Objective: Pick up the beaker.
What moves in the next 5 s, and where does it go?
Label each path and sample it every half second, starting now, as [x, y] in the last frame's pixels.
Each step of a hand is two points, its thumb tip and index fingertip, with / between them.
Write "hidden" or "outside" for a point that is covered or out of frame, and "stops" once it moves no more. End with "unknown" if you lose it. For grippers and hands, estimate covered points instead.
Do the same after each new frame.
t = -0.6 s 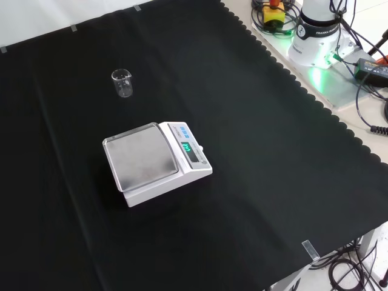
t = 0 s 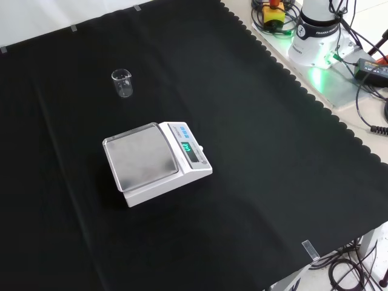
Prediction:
white robot hand: outside outside outside [152, 22]/[113, 16] [133, 28]/[95, 22] [116, 56]/[78, 48] [120, 65]/[85, 58] [127, 75]/[94, 70] [130, 80]/[99, 76] [132, 83]/[102, 81] [133, 85]/[109, 85]

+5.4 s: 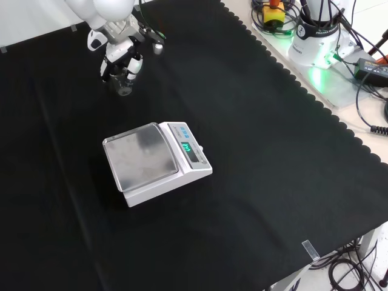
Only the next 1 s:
small clear glass beaker: [121, 81] [127, 79] [128, 75]
white robot hand: [129, 84]/[108, 83] [135, 82]/[114, 81] [136, 79]/[114, 78]

